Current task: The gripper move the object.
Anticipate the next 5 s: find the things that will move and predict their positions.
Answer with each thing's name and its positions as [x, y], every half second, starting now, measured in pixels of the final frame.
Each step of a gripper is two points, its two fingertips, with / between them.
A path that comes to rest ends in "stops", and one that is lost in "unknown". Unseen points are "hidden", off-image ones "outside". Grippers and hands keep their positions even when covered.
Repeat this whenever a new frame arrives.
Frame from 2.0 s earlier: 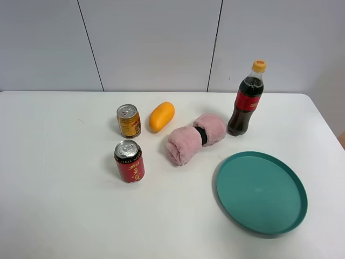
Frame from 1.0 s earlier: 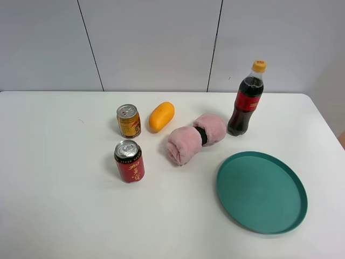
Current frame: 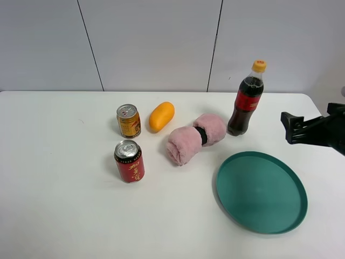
cola bottle with yellow cap: [246, 100] [246, 100] [246, 100] [246, 100] [246, 100] [246, 100] [246, 97] [245, 90] [244, 83] [244, 57] [148, 36]
black robot gripper: [287, 127]/[282, 115] [277, 141]/[275, 129] [273, 142]/[271, 131] [268, 134]/[266, 122] [259, 126]/[256, 114] [257, 118]/[254, 106] [244, 105]/[243, 97] [238, 95]/[243, 88] [232, 86]/[242, 79] [225, 58]/[241, 53] [126, 31]/[148, 27]

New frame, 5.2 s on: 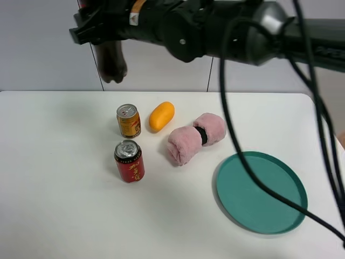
cola bottle with yellow cap: [100, 27] [52, 78] [52, 122] [54, 136] [48, 140] [41, 137] [42, 138] [42, 138] [42, 140] stops
black robot gripper: [76, 19]/[101, 16] [30, 80]/[55, 72] [32, 126]/[55, 117] [34, 141]/[57, 132] [28, 145]/[52, 135] [22, 144]/[48, 131] [20, 142]/[49, 132] [20, 142]/[49, 132] [17, 149]/[57, 128] [14, 155]/[64, 123] [9, 152]/[62, 118]

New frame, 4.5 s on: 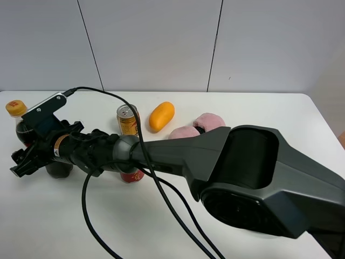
black robot gripper: [14, 155]/[65, 123] [9, 152]/[62, 118] [5, 148]/[56, 114] [2, 139]/[40, 103] [1, 128]/[24, 89] outside outside outside outside outside outside

